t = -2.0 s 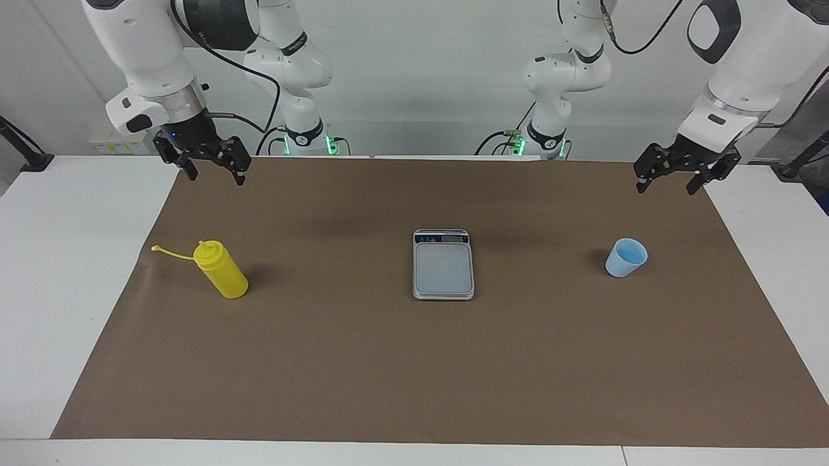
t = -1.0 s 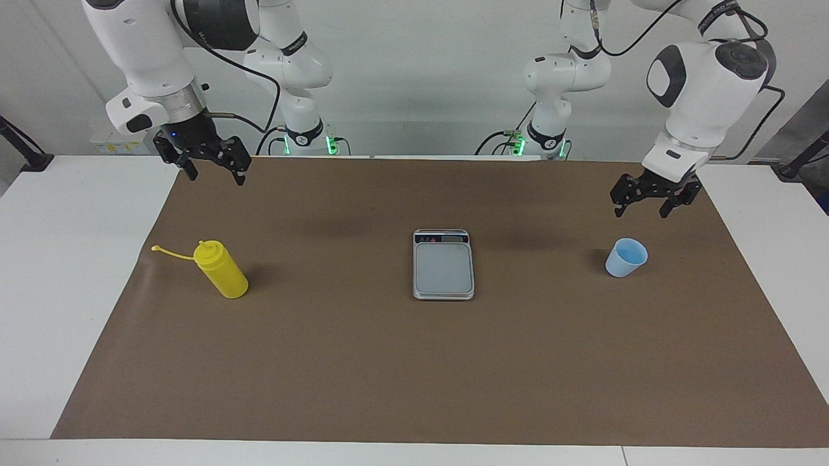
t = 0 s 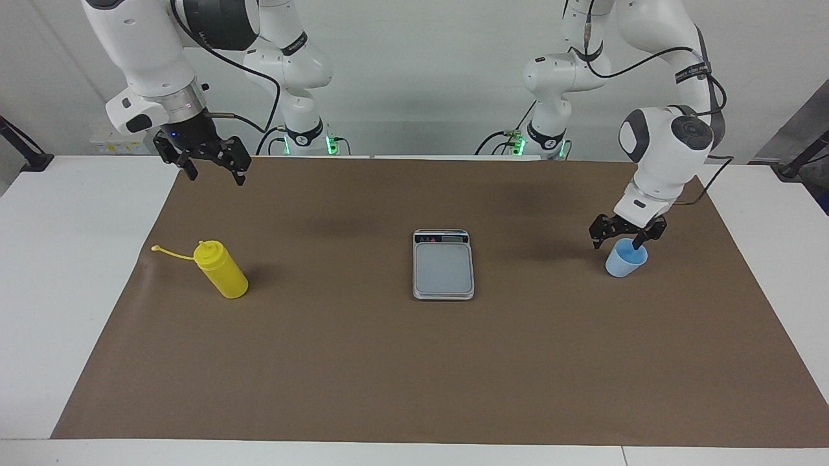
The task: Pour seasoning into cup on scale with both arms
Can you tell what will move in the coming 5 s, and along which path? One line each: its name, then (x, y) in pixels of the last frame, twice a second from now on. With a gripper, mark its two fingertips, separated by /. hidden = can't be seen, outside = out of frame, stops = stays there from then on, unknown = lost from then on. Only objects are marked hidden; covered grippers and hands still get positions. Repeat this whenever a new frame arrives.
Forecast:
light blue cup: (626, 258) (626, 258) (626, 258) (626, 258) (625, 257) (621, 257) (613, 259) (561, 261) (522, 254) (482, 261) (477, 259)
robot's left gripper: (598, 245)/(634, 245) (591, 250)/(627, 251) (591, 250)/(626, 251) (599, 252)/(618, 252) (605, 253)/(611, 253) (605, 254)/(609, 254) (586, 257)/(588, 257) (539, 257)/(541, 257) (502, 251)/(503, 251) (465, 260)/(467, 260) (455, 253)/(457, 253)

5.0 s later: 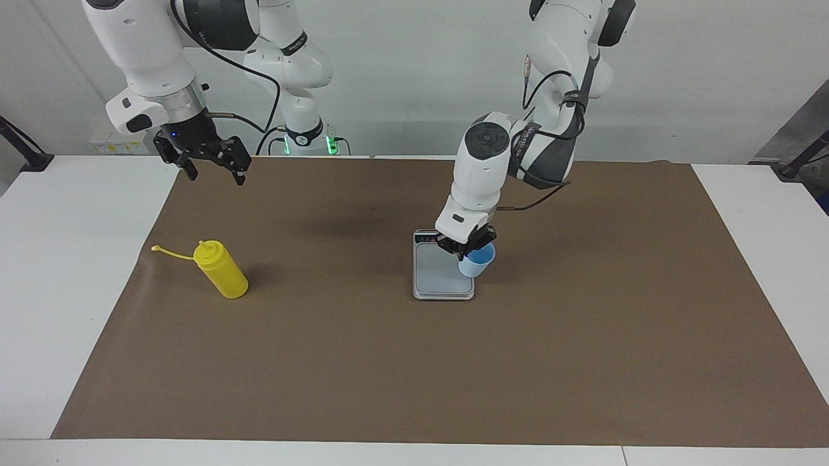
light blue cup: (477, 259) (468, 257) (458, 259) stops
robot's left gripper: (454, 254)/(456, 253) (449, 255)/(450, 255) (440, 258)/(442, 257) (439, 258)/(441, 258) (433, 259)/(449, 256) (436, 254)/(454, 251) (451, 247)/(471, 242) (546, 221)/(568, 216) (646, 210)/(669, 209) (637, 216)/(660, 215) (624, 198)/(656, 197)
robot's right gripper: (195, 177)/(240, 182) (195, 177)/(240, 182) (195, 177)/(240, 182) (195, 177)/(239, 182) (194, 177)/(238, 182) (191, 177)/(235, 182) (159, 194)/(205, 190) (147, 215)/(189, 197) (145, 231)/(181, 208) (159, 256)/(192, 231) (182, 264)/(212, 237)

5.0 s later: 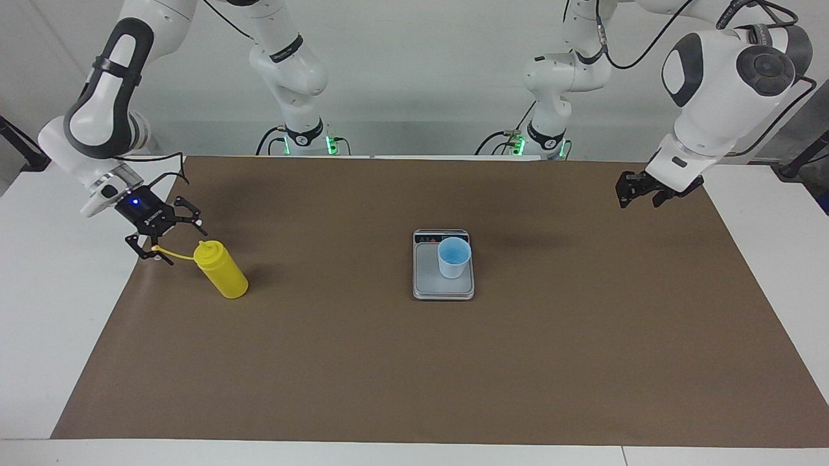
yellow squeeze bottle: (222, 269) (222, 269) (222, 269) (222, 269) (222, 269) (231, 271) (255, 276) (275, 277) (343, 276) (368, 275) (375, 272)
robot's left gripper: (624, 200)/(656, 199) (625, 187)/(659, 186) (645, 198)/(679, 196) (638, 192)/(672, 191) (652, 196)/(685, 194) (642, 199)/(687, 197) (641, 202)/(685, 199) (644, 198)/(689, 195) stops
robot's right gripper: (179, 264)/(209, 237) (205, 275)/(231, 247) (209, 278)/(235, 249) (213, 285)/(240, 256) (220, 285)/(241, 261) (234, 283)/(247, 268) (255, 292)/(267, 278) (296, 293)/(310, 279) (354, 290)/(367, 278) (371, 287)/(382, 276) (380, 285)/(389, 273)

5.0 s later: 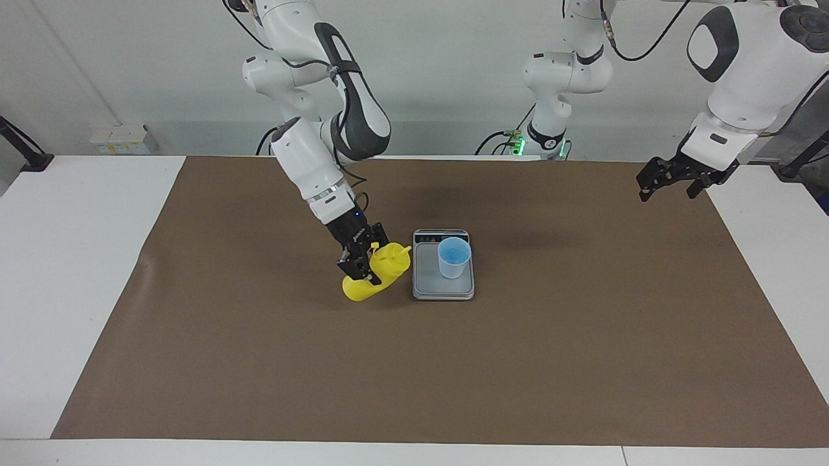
yellow squeeze bottle: (376, 272) (381, 269) (379, 258) (383, 253) (384, 247) (397, 243) (399, 239) (394, 236) (387, 235) (381, 234) (369, 231)
robot's right gripper: (381, 284)/(390, 272) (381, 280)/(388, 268) (380, 270)/(387, 260) (386, 258)/(391, 249) (384, 260)/(387, 253) (401, 253)/(400, 250) (398, 247)/(395, 246) (399, 244)/(396, 243) (390, 244)/(390, 244) (374, 245)/(380, 242) (368, 244)/(377, 238)

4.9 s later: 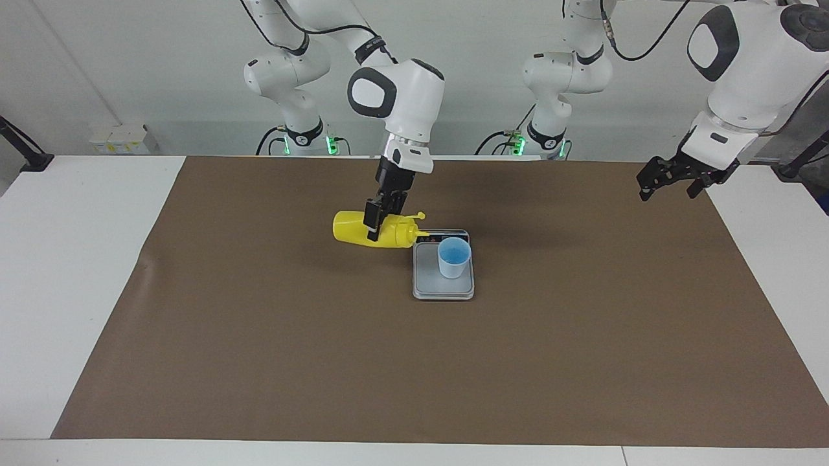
yellow squeeze bottle: (376, 229) (346, 237) (334, 241) (304, 248) (286, 255) (282, 260) (270, 257) (271, 259) (269, 261) stops
robot's right gripper: (372, 241)/(381, 237) (340, 251)/(351, 244) (318, 259)/(329, 248) (291, 266)/(302, 254) (285, 273)/(296, 260) (284, 272)/(295, 260) (273, 268)/(284, 255) (277, 272)/(287, 260) (271, 277)/(288, 255) (263, 278)/(286, 251) (248, 275)/(270, 248)

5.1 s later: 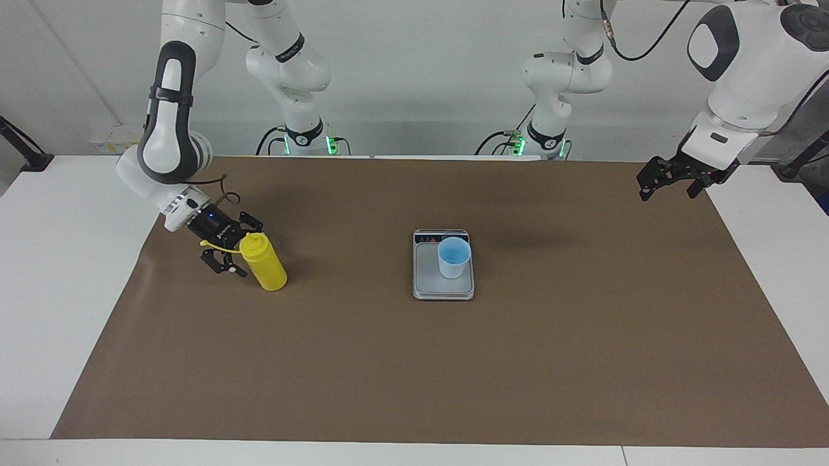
robot's right gripper: (246, 275)/(268, 248) (230, 270)/(250, 243) (212, 260)/(233, 233) (191, 242)/(218, 216) (177, 228)/(214, 205) (177, 217)/(222, 203) (201, 190)/(246, 190) (183, 173)/(231, 178) (185, 158)/(231, 167) (194, 159)/(239, 166) (195, 163)/(240, 170)

